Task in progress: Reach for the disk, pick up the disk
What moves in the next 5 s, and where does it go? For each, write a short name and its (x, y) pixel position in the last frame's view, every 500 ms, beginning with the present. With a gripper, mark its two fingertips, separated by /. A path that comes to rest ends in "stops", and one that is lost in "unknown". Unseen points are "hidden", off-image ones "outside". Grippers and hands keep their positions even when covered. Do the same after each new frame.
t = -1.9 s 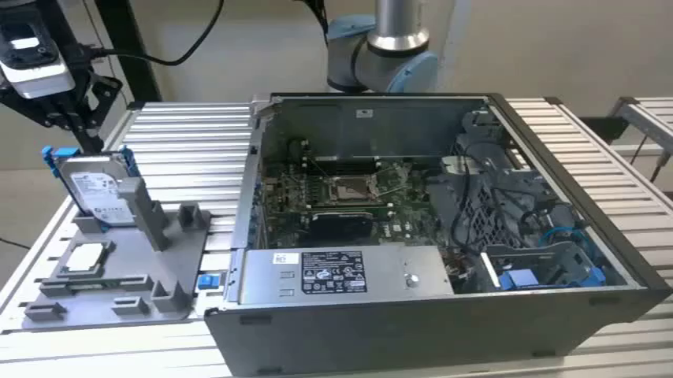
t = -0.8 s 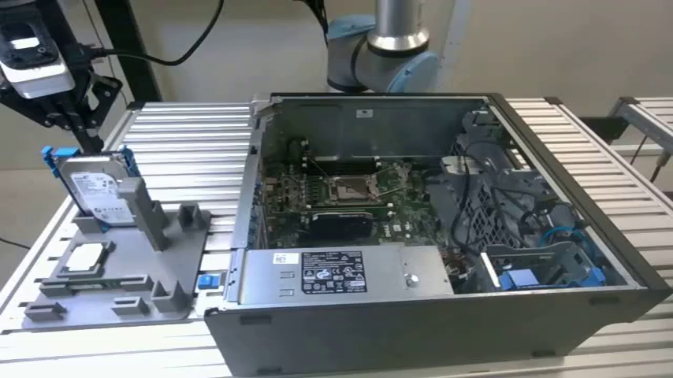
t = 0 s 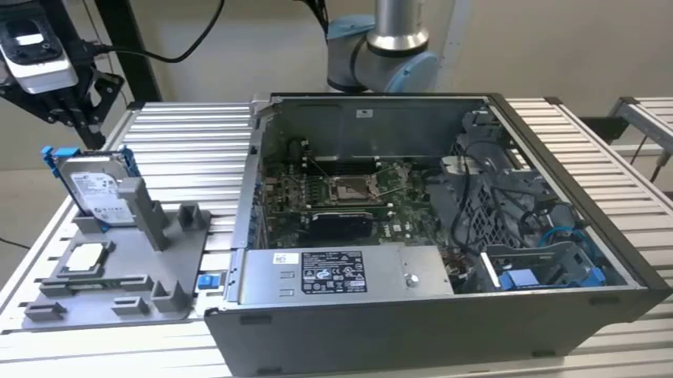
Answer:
gripper: (98, 149)/(98, 149) (96, 143)/(96, 143) (82, 141)/(82, 141) (67, 140)/(67, 140) (59, 138)/(59, 138) stops

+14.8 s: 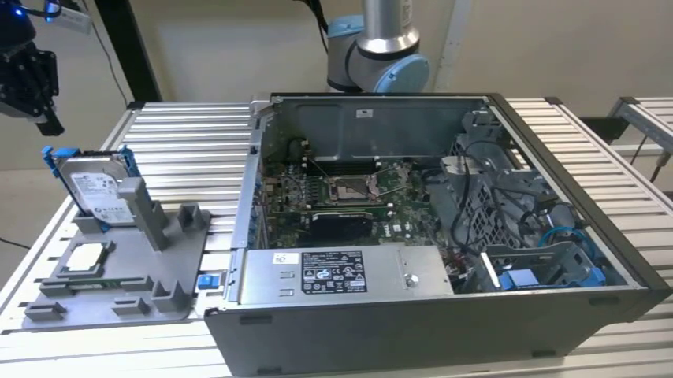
gripper: (55, 138)/(55, 138) (56, 139)/(56, 139) (58, 141)/(58, 141) (61, 142)/(61, 142) (69, 118)/(41, 154) (70, 120)/(43, 156) (73, 124)/(46, 161) (76, 129)/(50, 166) (79, 134)/(54, 171) (82, 139)/(58, 175) (85, 143)/(61, 180)

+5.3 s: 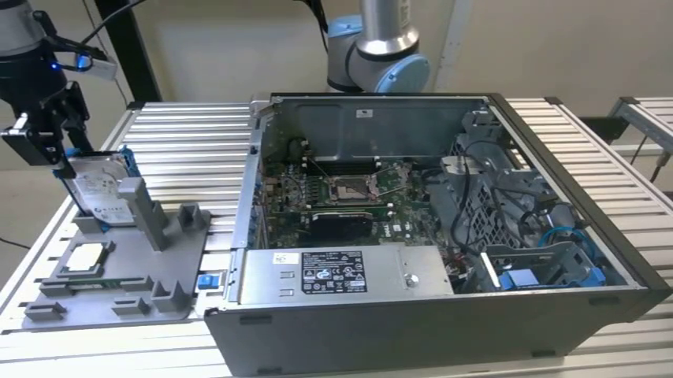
gripper: (87, 146)/(63, 183) (89, 151)/(66, 188) (92, 155)/(69, 192) (94, 160)/(72, 197) (95, 163)/(74, 200) (96, 166)/(75, 203) stops

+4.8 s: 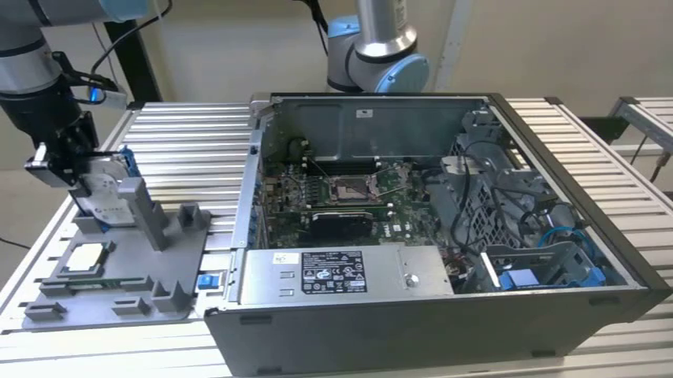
gripper: (98, 167)/(78, 205) (98, 167)/(78, 205) (98, 167)/(78, 205) (92, 191)/(92, 191) (92, 191)/(92, 191) (92, 191)/(92, 191) (92, 191)/(92, 191) (92, 191)/(92, 191) (92, 190)/(92, 190) (90, 188)/(90, 188) (88, 185)/(88, 185)

